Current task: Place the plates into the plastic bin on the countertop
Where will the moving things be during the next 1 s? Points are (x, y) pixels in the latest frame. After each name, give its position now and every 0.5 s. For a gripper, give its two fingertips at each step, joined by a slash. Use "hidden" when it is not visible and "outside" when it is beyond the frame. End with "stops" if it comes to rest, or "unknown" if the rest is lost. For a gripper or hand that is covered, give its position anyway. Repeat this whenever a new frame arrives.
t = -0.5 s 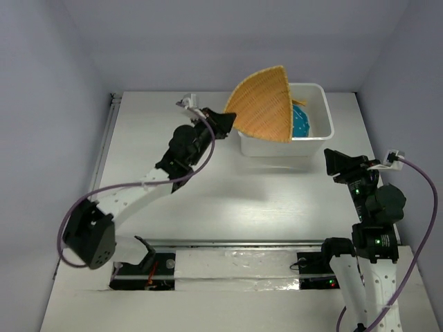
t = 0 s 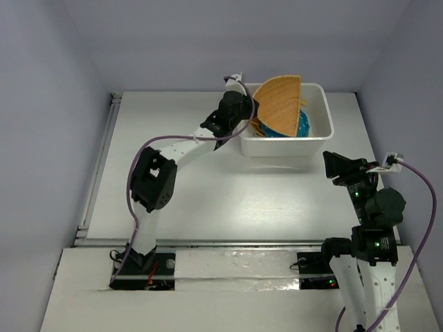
fan-shaped woven plate: (280, 104) (287, 114) (291, 119)
robot's left gripper: (256, 103)/(258, 102) (233, 95)/(255, 94) (192, 140)/(215, 141)

